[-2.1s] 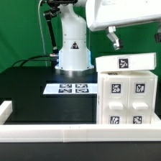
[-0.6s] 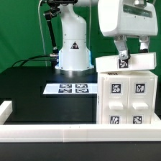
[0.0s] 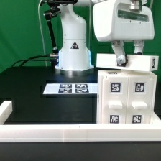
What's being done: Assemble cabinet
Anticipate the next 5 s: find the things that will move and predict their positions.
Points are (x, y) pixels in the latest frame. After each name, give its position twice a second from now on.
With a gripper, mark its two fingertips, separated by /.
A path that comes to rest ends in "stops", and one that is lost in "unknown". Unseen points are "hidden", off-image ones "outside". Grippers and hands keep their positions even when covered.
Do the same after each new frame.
white cabinet top: (127, 62) (127, 62) (128, 63) (129, 62) (125, 63) (125, 64) (127, 63) (128, 63) (128, 65) stops
gripper: (125, 62)/(136, 61) (123, 63)/(137, 61) (117, 64)/(139, 61) (115, 64)/(142, 60) (113, 65)/(138, 61) (114, 66)/(134, 62) (117, 65)/(129, 62) (121, 64)/(125, 63) (127, 63)/(121, 64) (129, 61)/(120, 62) (134, 48)/(124, 46)

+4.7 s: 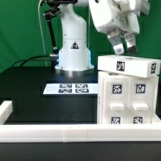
gripper: (132, 55)/(122, 54) (133, 49)/(124, 47) (123, 53)/(139, 45) (124, 51)/(157, 41) (122, 50)/(160, 38) (119, 51)/(154, 42) (122, 52)/(148, 47) (119, 61)/(142, 55) (116, 67)/(139, 61) (118, 66)/(137, 62) (114, 66)/(139, 61)

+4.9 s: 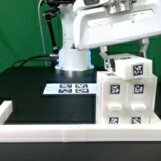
white cabinet top: (128, 66) (127, 66) (125, 66) (126, 66) (128, 66) (129, 66) (127, 67) stops
gripper: (114, 66)/(138, 61) (113, 66)/(139, 61) (114, 66)/(139, 61) (117, 66)/(137, 62) (122, 65)/(132, 63) (126, 64)/(128, 64) (131, 63)/(122, 66) (136, 59)/(120, 63) (141, 43)/(126, 44) (133, 49)/(137, 44) (127, 53)/(151, 44)

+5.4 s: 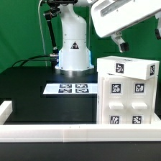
white cabinet top: (128, 67) (128, 67) (128, 67) (128, 67) (128, 67) (128, 67) (128, 67) (128, 67) (128, 66) (126, 66) (121, 65)
white cabinet body with doors: (127, 101) (127, 101) (127, 101) (127, 101) (127, 101) (127, 101) (127, 101) (127, 101) (126, 100) (125, 101) (123, 100)
gripper: (127, 50)/(158, 39) (122, 52)/(159, 39) (118, 51)/(154, 44) (119, 52)/(148, 47) (121, 58)/(142, 55) (121, 61)/(142, 58) (116, 69)/(138, 64) (120, 68)/(137, 65) (117, 68)/(139, 65) (113, 68)/(139, 65) (108, 68)/(134, 64)

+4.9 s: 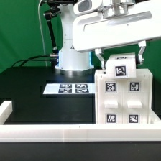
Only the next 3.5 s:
white cabinet top: (121, 66) (118, 65) (118, 64) (119, 64) (121, 65) (123, 66) stops
gripper: (109, 68)/(135, 64) (106, 68)/(130, 63) (108, 67)/(127, 63) (110, 67)/(125, 63) (116, 66)/(121, 64) (124, 66)/(118, 66) (126, 63)/(118, 62) (135, 44)/(127, 39)

